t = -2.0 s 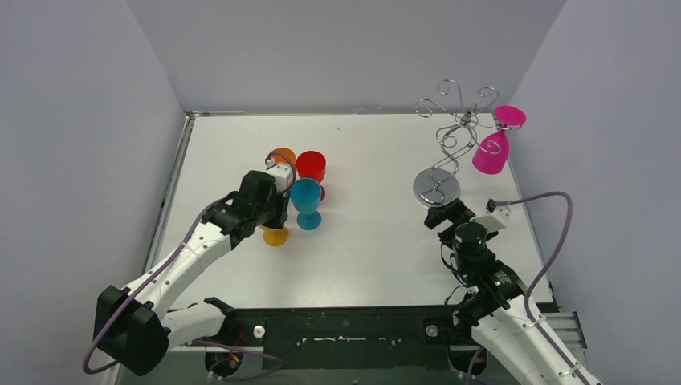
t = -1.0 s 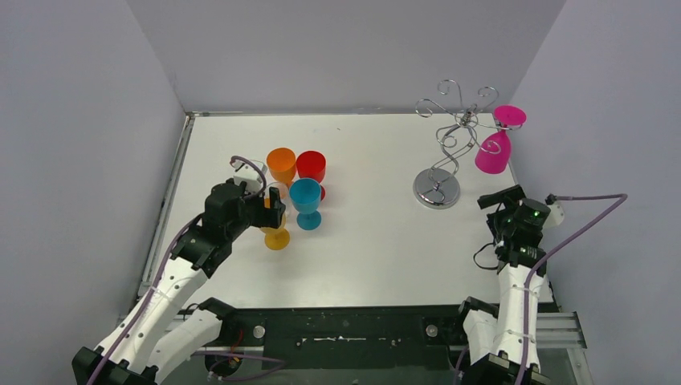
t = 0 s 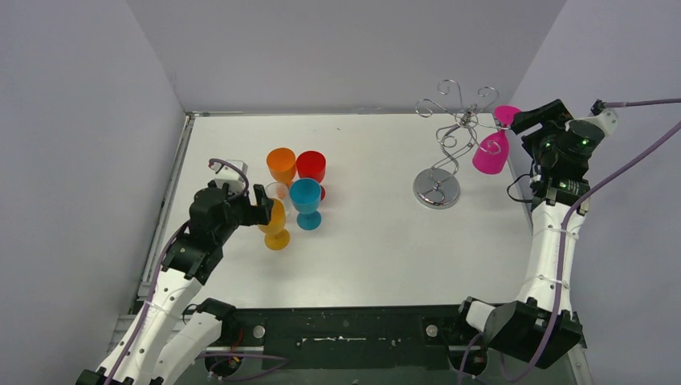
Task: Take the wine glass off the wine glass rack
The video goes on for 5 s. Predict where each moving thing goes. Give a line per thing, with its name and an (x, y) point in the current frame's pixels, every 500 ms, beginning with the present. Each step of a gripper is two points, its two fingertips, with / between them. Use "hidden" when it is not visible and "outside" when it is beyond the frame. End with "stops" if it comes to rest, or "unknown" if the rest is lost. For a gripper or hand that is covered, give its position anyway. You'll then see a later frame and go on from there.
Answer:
pink wine glass: (495, 141) (496, 141) (497, 141) (503, 139) (511, 135) (515, 135) (515, 136) (515, 137) (510, 138) (503, 137) (499, 133)
robot's right gripper: (520, 116)/(535, 135) (525, 116)/(534, 129) (519, 113)/(523, 119) (520, 117)/(523, 120) (523, 115)/(525, 117) (518, 114)/(518, 114) (526, 114)/(526, 114) (527, 119)/(528, 119) (519, 123)/(519, 123) (512, 122)/(512, 123) (513, 116)/(513, 116)

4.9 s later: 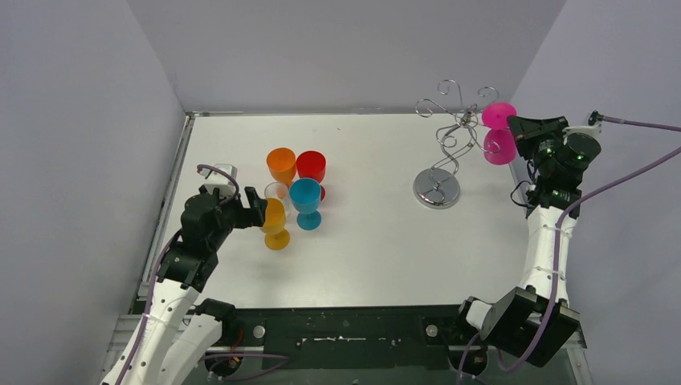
pink wine glass: (499, 134) (499, 128) (523, 122) (532, 129) (533, 142) (501, 161) (448, 174) (419, 199) (375, 225) (342, 235) (335, 231)
robot's left gripper: (241, 199)/(266, 201) (241, 199)/(265, 201) (241, 199)/(265, 201) (241, 199)/(265, 201) (240, 199)/(265, 201) (241, 199)/(265, 201) (250, 199)/(274, 203) (300, 207)/(315, 217) (337, 225)/(345, 236) (334, 234)/(337, 239) (335, 243)/(335, 243)
robot's right gripper: (511, 118)/(511, 118) (511, 110)/(511, 110) (534, 104)/(534, 104) (550, 107)/(550, 108) (540, 138)/(540, 138) (503, 159)/(504, 159) (454, 169)/(454, 169) (428, 193)/(429, 192) (372, 227)/(372, 227) (345, 231)/(345, 231) (340, 237)/(345, 230)

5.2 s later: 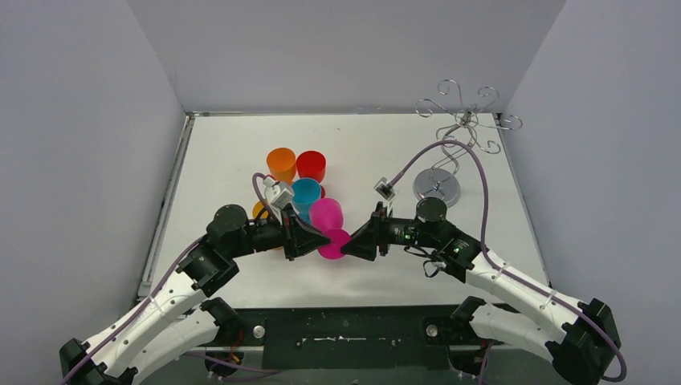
pink wine glass: (330, 229) (333, 228) (341, 232) (337, 242) (335, 252) (336, 255) (336, 255) (326, 248) (314, 237) (310, 229) (310, 231)
robot's left gripper: (331, 240)/(331, 240) (332, 238)/(332, 238) (322, 228)/(332, 243) (315, 209)/(331, 226) (325, 222)/(335, 241) (329, 222)/(336, 239) (331, 246)/(331, 246) (327, 242)/(327, 242) (321, 241)/(321, 241) (315, 226)/(315, 226) (319, 227)/(319, 227)
robot's right gripper: (340, 248)/(345, 241) (334, 251)/(334, 251) (344, 260)/(344, 259) (346, 282)/(346, 282) (354, 283)/(353, 282) (354, 286)/(354, 285) (354, 283)/(354, 283) (355, 285)/(353, 265) (358, 263)/(368, 237) (380, 225)/(411, 213) (401, 216)/(435, 218)

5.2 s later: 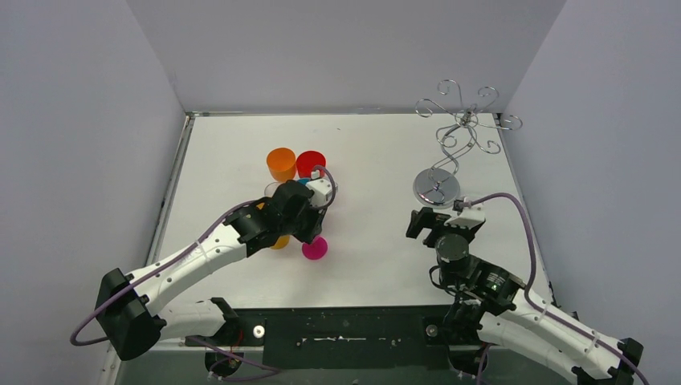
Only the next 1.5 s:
robot's left gripper: (319, 229)/(321, 231) (304, 215)/(329, 233) (217, 171)/(252, 169) (181, 190)/(216, 176)
robot's right gripper: (414, 211)/(447, 217) (426, 209)/(457, 218) (448, 191)/(478, 205) (422, 199)/(452, 204)

